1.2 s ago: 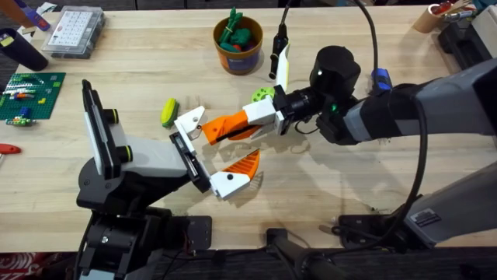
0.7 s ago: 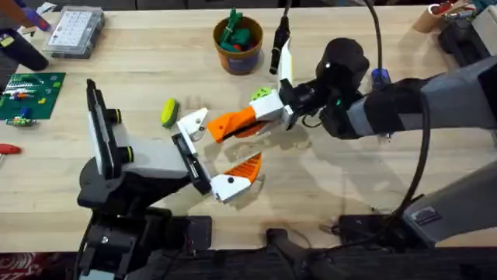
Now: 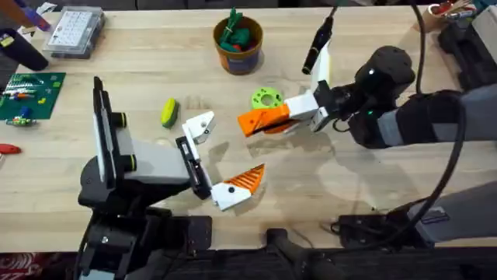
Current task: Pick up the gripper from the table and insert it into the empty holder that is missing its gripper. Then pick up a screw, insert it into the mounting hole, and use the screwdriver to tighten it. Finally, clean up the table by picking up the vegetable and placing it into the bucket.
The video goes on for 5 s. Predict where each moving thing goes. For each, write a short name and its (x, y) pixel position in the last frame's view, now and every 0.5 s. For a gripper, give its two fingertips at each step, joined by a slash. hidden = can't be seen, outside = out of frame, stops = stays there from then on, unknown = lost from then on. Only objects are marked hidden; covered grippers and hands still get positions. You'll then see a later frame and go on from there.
orange gripper finger: (260, 121) (242, 128) (233, 131) (232, 131) (230, 131) (229, 129) (227, 128) (225, 127) (222, 126) stops
robot's right gripper: (263, 124)/(263, 124) (245, 126)/(245, 126) (238, 133)/(238, 133) (236, 134)/(236, 134) (235, 134)/(235, 134) (233, 131)/(233, 131) (231, 129)/(231, 129) (226, 129)/(226, 129) (223, 128)/(223, 128) stops

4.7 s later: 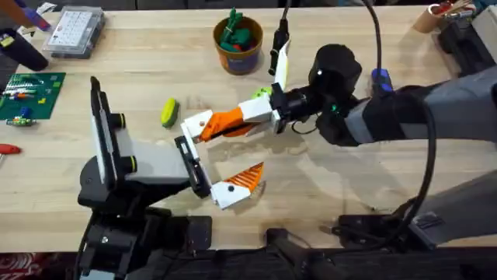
robot's right gripper: (221, 126)/(221, 126) (220, 125)/(220, 125) (220, 125)/(220, 125) (220, 125)/(220, 125) (218, 125)/(218, 125) (214, 127)/(214, 127) (213, 126)/(213, 126) (212, 126)/(212, 126) (212, 126)/(212, 126) (203, 125)/(213, 142) (207, 120)/(216, 137)

